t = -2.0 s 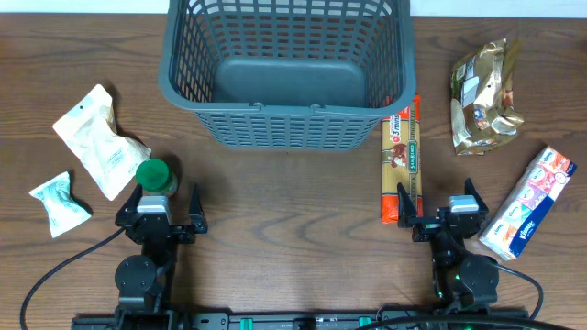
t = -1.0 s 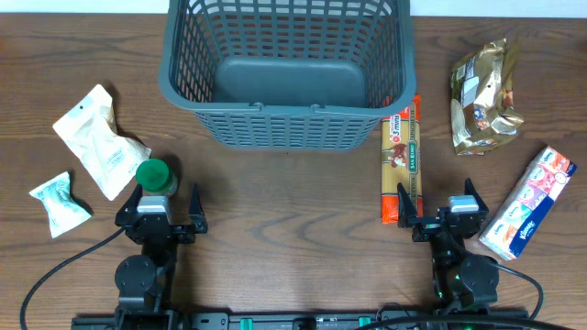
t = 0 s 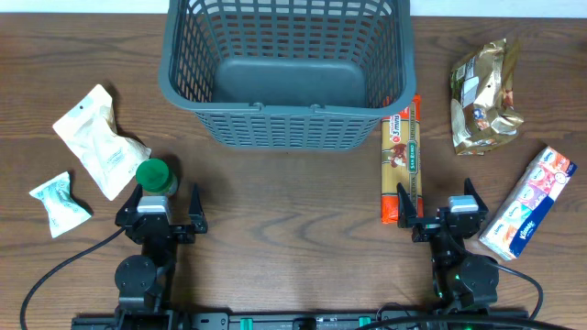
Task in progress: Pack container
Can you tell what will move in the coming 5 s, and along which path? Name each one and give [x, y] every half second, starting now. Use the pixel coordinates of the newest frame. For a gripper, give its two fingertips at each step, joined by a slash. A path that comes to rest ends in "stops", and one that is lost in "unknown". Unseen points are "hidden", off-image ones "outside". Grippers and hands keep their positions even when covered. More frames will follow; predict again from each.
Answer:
Kleenex tissue multipack: [529, 203] [529, 203] [529, 203] [529, 203] [529, 203] [529, 203] [526, 202] [524, 196] [546, 181] [468, 103] [390, 26]
robot's left gripper: [144, 185]/[194, 186] [130, 184]/[182, 179] [99, 149]/[154, 136] [99, 154]/[154, 140] stops
robot's right gripper: [406, 185]/[456, 181] [408, 185]/[457, 182] [475, 173]/[530, 199] [539, 137]/outside [545, 150]/[585, 186] [512, 175]/[548, 205] [498, 187]/[530, 216] [510, 200]/[515, 205] [544, 180]/[545, 182] [520, 64]/[523, 65] outside

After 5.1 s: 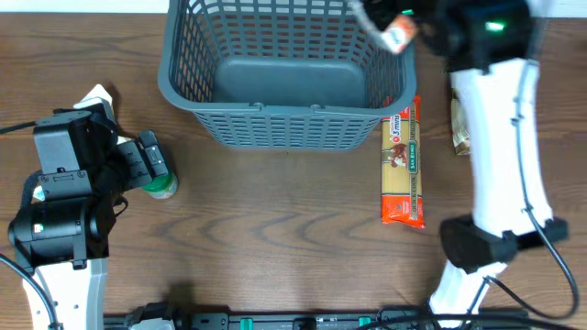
Kleenex tissue multipack: [374, 11] [284, 59] [285, 85] [284, 92] stops
gold foil bag: [484, 99] [484, 99] [484, 99] [484, 99] [484, 99] [484, 100] [482, 101] [481, 97] [481, 89] [481, 82] [405, 80]
robot's right gripper: outside [286, 73]/[286, 71] [281, 83]/[296, 41] outside [495, 52]/[542, 67] [460, 85]/[500, 97] [457, 92]/[496, 103] [460, 97]/[482, 101] [470, 95]/[474, 96] [481, 54]/[486, 55] outside

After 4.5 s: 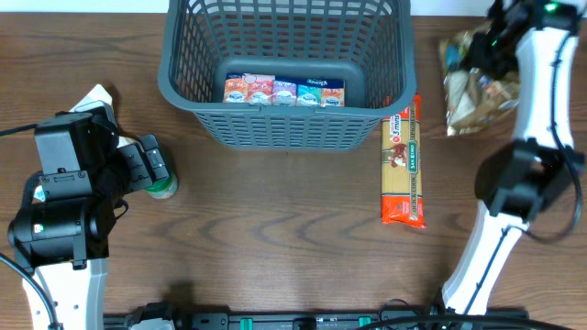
gold foil bag: [481, 82] [405, 80] [329, 79] [305, 83] [305, 88] [304, 97] [310, 95] stops
robot's right gripper: [481, 54]/[486, 55] outside [297, 41]/[299, 36] [286, 99]/[298, 67] [347, 6]/outside [470, 60]/[525, 78] [425, 101]/[475, 110] [405, 125]/[450, 130] [385, 149]/[426, 152] [389, 156]/[427, 159] [400, 159]/[416, 160]

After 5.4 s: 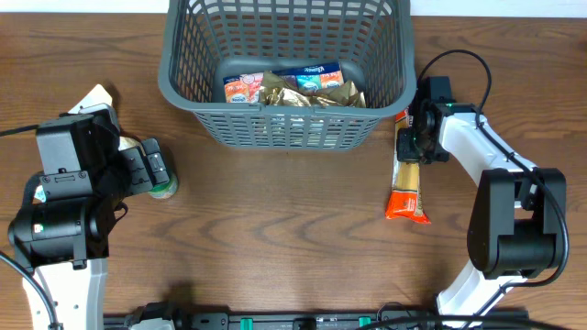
orange spaghetti packet: [406, 158] [445, 117] [428, 52] [338, 35] [305, 73] [304, 79] stops
robot's left gripper: [102, 163]/[157, 150] [102, 163]/[157, 150] [102, 163]/[157, 150] [102, 163]/[157, 150] [102, 163]/[157, 150] [99, 169]/[155, 157] [102, 144]/[155, 133] [125, 163]/[172, 156] [134, 172]/[178, 165] [144, 185]/[185, 178] [152, 186]/[178, 182]
robot's right gripper: [411, 155]/[411, 155] [454, 107]/[454, 107] outside [326, 21]/[326, 21] [299, 88]/[311, 50] outside [461, 65]/[507, 81] [441, 99]/[482, 114] [441, 100]/[482, 115] [438, 101]/[479, 115] [437, 102]/[478, 116]

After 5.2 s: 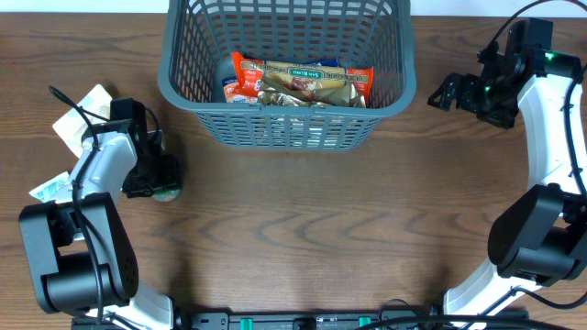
green-lidded jar: [161, 182] [150, 165] [127, 59] [199, 27] [208, 63] [216, 98] stops
large white pouch: [101, 141] [101, 141] [101, 141] [101, 141] [101, 141] [101, 141] [101, 141] [102, 141] [103, 142] [107, 140] [104, 93]
robot's left gripper: [152, 189]/[178, 185] [135, 170]/[164, 162] [118, 66]/[158, 67] [202, 18]/[234, 31] [205, 50]/[248, 65] [105, 5]/[174, 11] [38, 108]/[86, 78] [67, 138]/[106, 113] [96, 153]/[133, 133] [113, 148]/[127, 142] [91, 99]/[93, 98]

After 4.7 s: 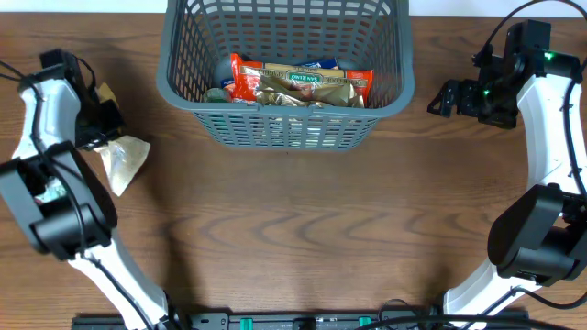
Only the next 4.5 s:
large white pouch: [109, 138] [101, 62] [205, 44] [267, 43] [267, 58] [268, 59] stops
robot's left gripper: [114, 138]/[116, 137] [104, 48]/[107, 48] outside [253, 30]/[265, 52] outside/[244, 15] outside/[35, 100] outside/[41, 142] [24, 208]/[71, 183] [28, 216]/[71, 191] [39, 212]/[74, 193]

